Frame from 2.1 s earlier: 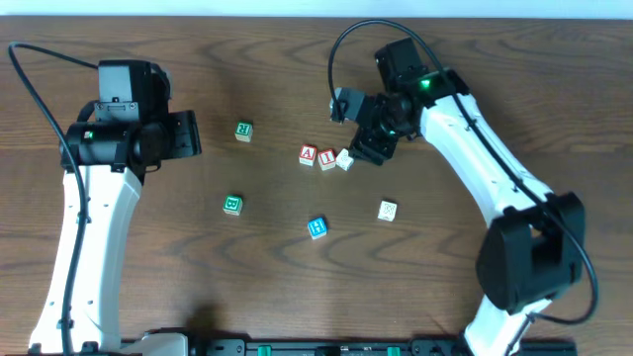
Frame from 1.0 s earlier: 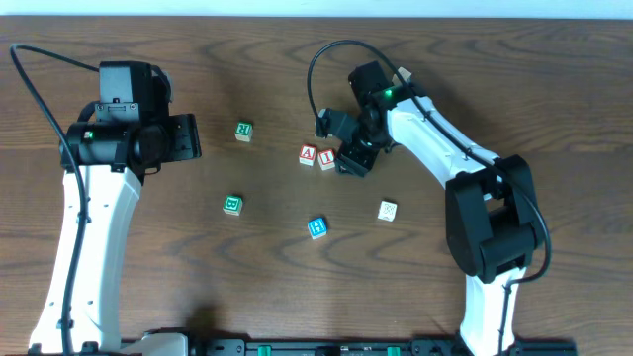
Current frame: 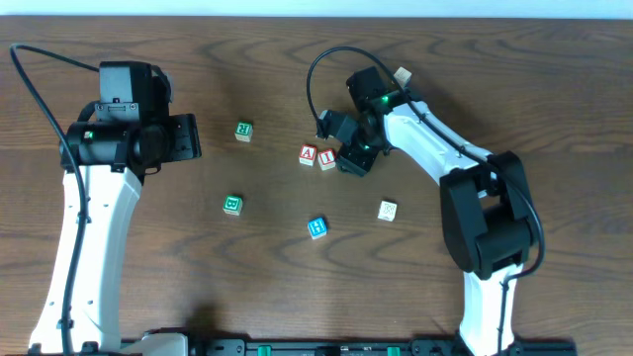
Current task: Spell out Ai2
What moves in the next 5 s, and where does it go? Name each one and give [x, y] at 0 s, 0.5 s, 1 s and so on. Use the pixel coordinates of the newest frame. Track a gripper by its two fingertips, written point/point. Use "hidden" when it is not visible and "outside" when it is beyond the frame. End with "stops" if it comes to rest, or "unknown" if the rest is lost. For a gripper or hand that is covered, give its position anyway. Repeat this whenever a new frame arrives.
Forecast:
blue number 2 block: hidden [344, 158] [354, 157] [365, 171] [372, 194] [376, 209] [372, 201] stops
white picture block: [387, 211] [387, 211] [387, 211] [390, 212] [395, 215] stops
robot's right gripper: [341, 170]/[352, 151] [345, 163]/[349, 155] [354, 165]/[360, 159] [371, 176]/[378, 171] [375, 194]/[383, 189] [371, 213]/[379, 207] [364, 209]/[380, 198] [359, 205]/[379, 192] [351, 173]/[374, 158] [354, 173]/[381, 155] [371, 197]/[401, 175]

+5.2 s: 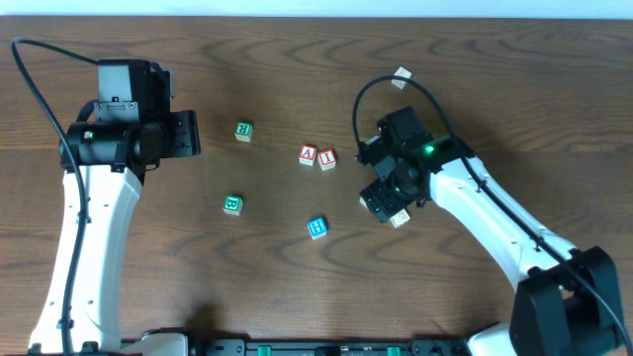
robot's left gripper: [157, 130]/[193, 129] [157, 130]/[193, 129] [157, 130]/[193, 129] [149, 130]/[201, 129] [149, 129]/[201, 128] [149, 129]/[201, 128] [149, 129]/[201, 128] [159, 127]/[210, 126] [202, 122]/[249, 128] [201, 123]/[249, 128] [201, 127]/[248, 132]
robot's right gripper: [370, 208]/[398, 187] [361, 208]/[386, 188] [358, 210]/[383, 188] [354, 210]/[386, 181] [360, 207]/[383, 187] [365, 201]/[376, 190] [358, 181]/[366, 175] [347, 154]/[356, 150] [343, 147]/[352, 144] [342, 151]/[352, 149] [335, 155]/[345, 153]

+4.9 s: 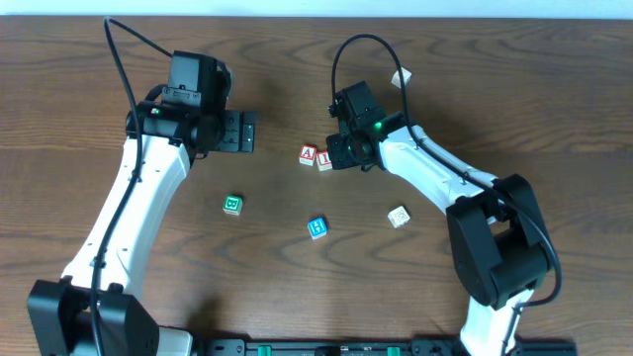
robot's left gripper: [201, 126]/[249, 131] [201, 128]/[248, 133] [201, 129]/[248, 134] [204, 130]/[253, 135] [245, 131]/[246, 131] [275, 142]/[275, 142] [284, 150]/[284, 149] [286, 142]/[287, 142] [299, 145]/[299, 145] stops
robot's right gripper: [335, 155]/[345, 153] [336, 156]/[346, 154] [336, 155]/[350, 153] [332, 151]/[350, 149] [358, 135]/[358, 135] [361, 145]/[361, 145] [356, 155]/[356, 155] [354, 161]/[354, 161] [350, 156]/[350, 156] [353, 163]/[353, 163] [328, 185]/[328, 185]

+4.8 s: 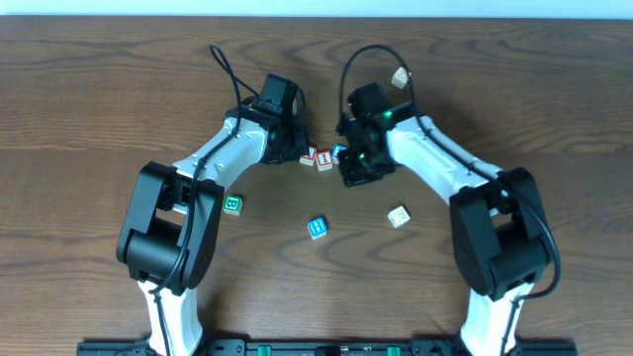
robot's left gripper: [297, 150]/[298, 150] [287, 147]/[288, 147] [280, 145]/[281, 145] [279, 145]/[280, 145] [279, 145]/[280, 145] [279, 145]/[279, 145] [279, 145]/[280, 145] [280, 145]/[281, 145] [290, 142]/[290, 142] [294, 145]/[295, 144] [293, 149]/[293, 149]
robot's right gripper: [349, 180]/[349, 180] [324, 183]/[324, 183] [326, 175]/[326, 175] [326, 172]/[326, 172] [326, 176]/[326, 176] [325, 169]/[325, 169] [323, 167]/[323, 167] [329, 142]/[329, 142] [366, 139]/[366, 139] [361, 154]/[361, 154] [351, 155]/[351, 155]

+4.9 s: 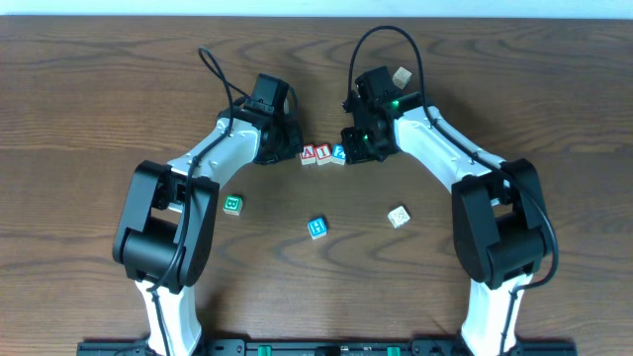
robot's left gripper: [293, 149]/[293, 149] [293, 149]/[294, 149] [294, 147]/[294, 147] [299, 147]/[299, 147] [282, 147]/[283, 147] [192, 95]/[223, 94] [115, 185]/[186, 189] [114, 231]/[183, 231] [119, 231]/[173, 217] [141, 231]/[188, 219] [137, 227]/[186, 216]
robot's right gripper: [351, 154]/[351, 154] [345, 154]/[345, 154] [347, 153]/[347, 153] [363, 146]/[363, 146] [379, 137]/[379, 137] [398, 67]/[453, 55] [454, 103]/[528, 85] stops

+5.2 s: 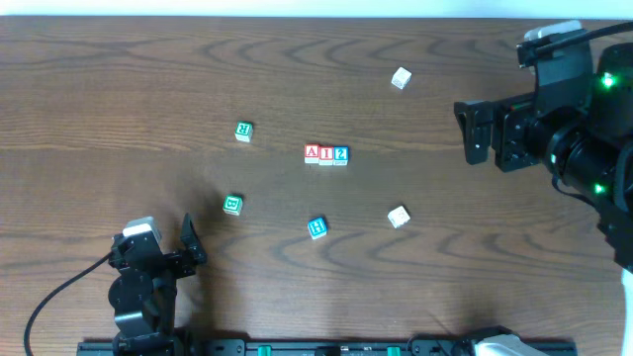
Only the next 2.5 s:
robot's right gripper: [457, 106]/[532, 88] [466, 105]/[543, 85] [463, 172]/[534, 154] [438, 231]/[492, 220] [430, 239]/[480, 228] [430, 239]/[480, 228]

